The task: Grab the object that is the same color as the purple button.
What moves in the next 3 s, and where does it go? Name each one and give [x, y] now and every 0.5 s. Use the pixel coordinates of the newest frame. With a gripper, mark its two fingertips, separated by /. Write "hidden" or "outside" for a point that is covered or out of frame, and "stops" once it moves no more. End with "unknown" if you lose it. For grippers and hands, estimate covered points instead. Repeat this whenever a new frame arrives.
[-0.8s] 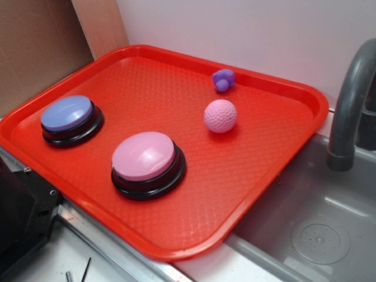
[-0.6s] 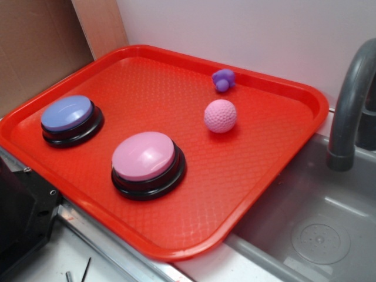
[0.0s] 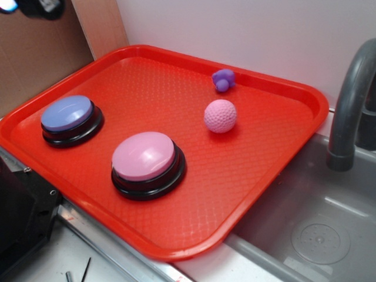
small purple toy duck: [223, 80] [223, 80] [223, 80] [223, 80] [224, 78] [218, 76] [205, 66]
robot's right gripper: [14, 8]/[51, 12] [90, 44]/[130, 52] [147, 63]/[186, 70] [179, 70]/[217, 76] [200, 76]/[237, 83] [207, 79]/[232, 83] [193, 69]/[218, 74]

